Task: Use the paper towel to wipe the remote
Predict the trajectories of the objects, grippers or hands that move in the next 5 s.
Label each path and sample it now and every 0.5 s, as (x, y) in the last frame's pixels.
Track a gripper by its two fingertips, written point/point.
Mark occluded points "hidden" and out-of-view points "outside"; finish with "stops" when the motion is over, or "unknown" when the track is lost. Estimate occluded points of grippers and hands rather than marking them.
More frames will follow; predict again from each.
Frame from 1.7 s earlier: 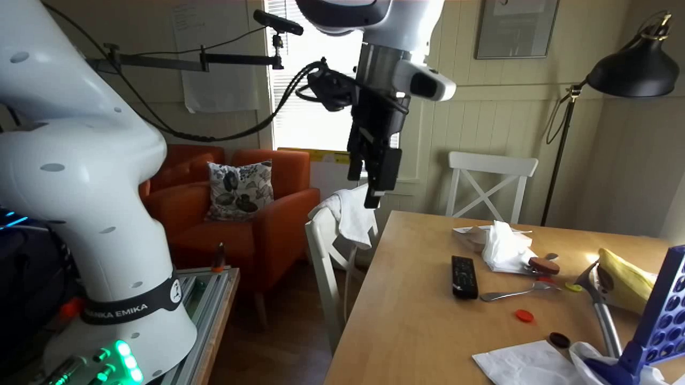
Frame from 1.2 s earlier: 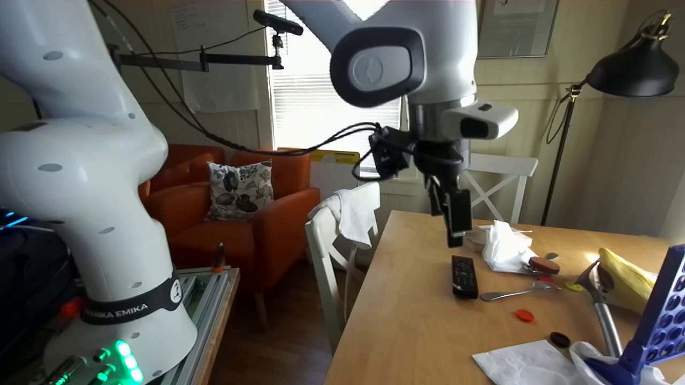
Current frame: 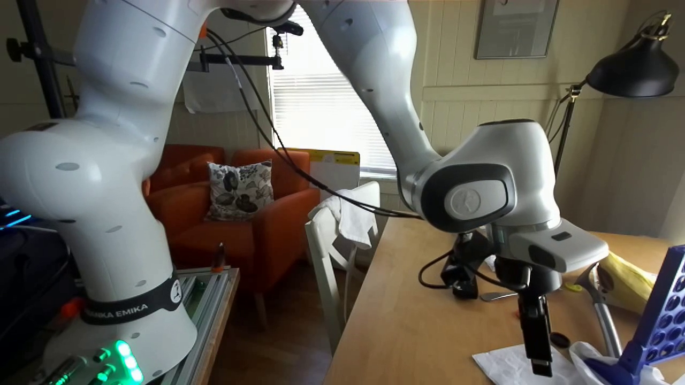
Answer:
white paper towel: (530, 367) (530, 367) (531, 367) (538, 368) (548, 366) (541, 354) (522, 328) (504, 302) (485, 277) (464, 253) (456, 261)
gripper: (543, 373)/(539, 332) (545, 376)/(546, 338) outside/(559, 363) outside/(564, 384) outside (555, 359)/(555, 358) (518, 301)/(518, 300) (493, 285)/(492, 284) (479, 266)/(478, 265) (457, 241)/(456, 241) (451, 258)/(451, 257)

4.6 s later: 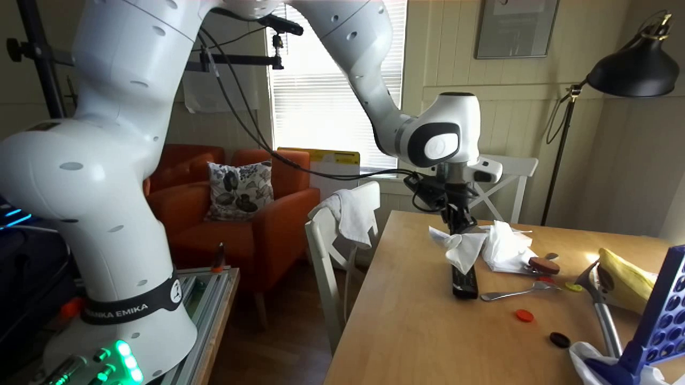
white paper towel: (460, 248) (455, 264) (462, 273) (470, 279) (477, 286) (478, 284) (478, 281) (481, 283) (488, 290) (494, 297) (485, 289)
black remote control: (463, 277) (463, 277) (463, 277) (465, 278) (467, 279) (472, 283) (476, 287) (481, 291) (487, 295) (493, 300) (494, 302)
metal spoon: (512, 293) (512, 293) (512, 293) (513, 293) (515, 293) (517, 293) (520, 294) (522, 294) stops
gripper: (457, 243)/(456, 242) (452, 261)/(451, 260) (458, 271)/(457, 271) (467, 281)/(467, 280) (476, 285)/(475, 284) (460, 267)/(459, 266) (463, 270)/(462, 269) (483, 286)/(483, 285) (503, 300)/(502, 299) (511, 307)/(510, 306) (476, 283)/(476, 282)

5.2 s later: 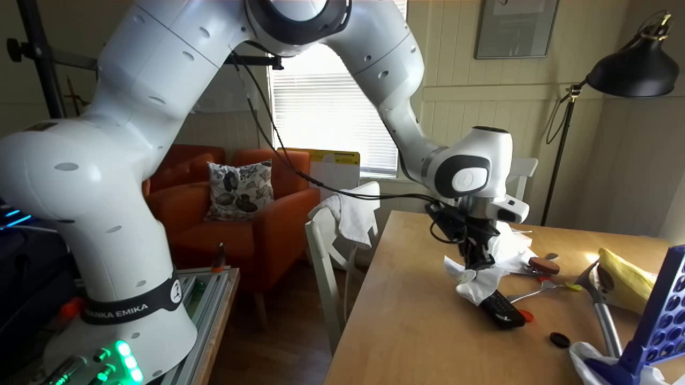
white paper towel: (476, 280) (491, 294) (513, 312) (493, 294) (478, 280) (470, 272) (462, 264) (470, 266) (481, 275) (491, 286) (493, 291)
black remote control: (492, 302) (492, 301) (487, 298) (479, 288) (473, 281) (470, 279) (466, 277) (474, 283) (483, 294) (491, 305) (497, 311)
gripper: (471, 278)/(470, 278) (485, 289)/(484, 288) (507, 307)/(507, 306) (491, 294)/(490, 293) (471, 275)/(471, 274) (464, 262)/(464, 261) (455, 260)/(455, 259) (466, 267)/(466, 266) (479, 277)/(479, 276) (486, 285)/(485, 284) (489, 291)/(489, 290)

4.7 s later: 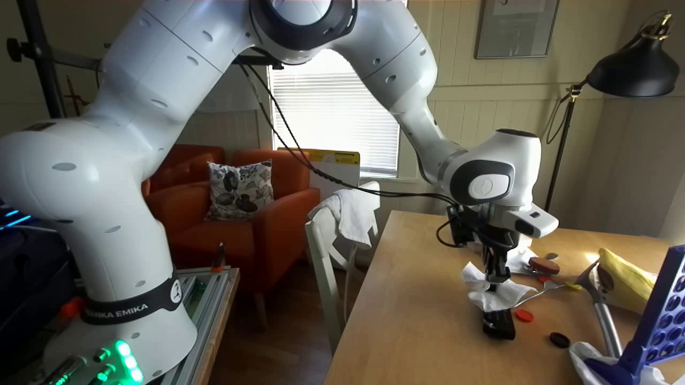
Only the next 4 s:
white paper towel: (496, 291) (492, 292) (502, 303) (513, 314) (514, 303) (507, 271) (510, 264) (518, 275) (518, 275)
black remote control: (495, 310) (500, 311) (505, 318) (511, 325) stops
gripper: (491, 290)/(490, 289) (486, 290)/(486, 289) (495, 294)/(495, 293) (507, 311)/(506, 310) (514, 304)/(513, 303) (490, 256)/(489, 255) (524, 249)/(517, 238) (508, 256)/(495, 234) (448, 218)/(440, 201)

